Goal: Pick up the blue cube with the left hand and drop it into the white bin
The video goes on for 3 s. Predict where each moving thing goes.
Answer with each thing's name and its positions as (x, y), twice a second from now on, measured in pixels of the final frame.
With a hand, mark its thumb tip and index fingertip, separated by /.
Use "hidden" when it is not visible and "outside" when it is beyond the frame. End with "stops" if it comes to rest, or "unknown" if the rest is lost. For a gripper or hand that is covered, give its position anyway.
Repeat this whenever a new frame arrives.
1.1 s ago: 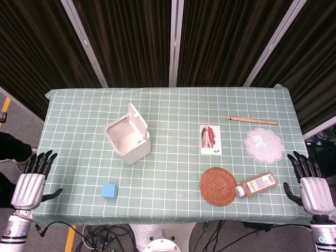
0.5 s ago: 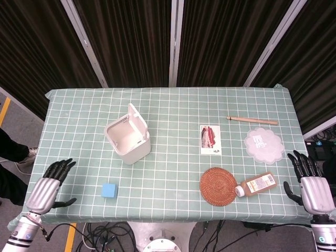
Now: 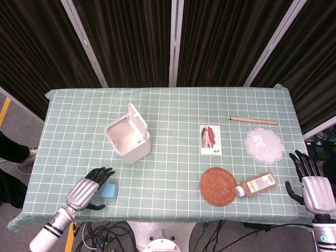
blue cube: (109, 191) (109, 191) (108, 190) (100, 180) (87, 147) (120, 131) (132, 148)
left hand: (105, 206)/(114, 172) (110, 202)/(119, 175) (111, 197)/(116, 182) (104, 187)/(107, 172) (93, 155)/(92, 138) (125, 140)/(126, 122) (124, 141)/(125, 101)

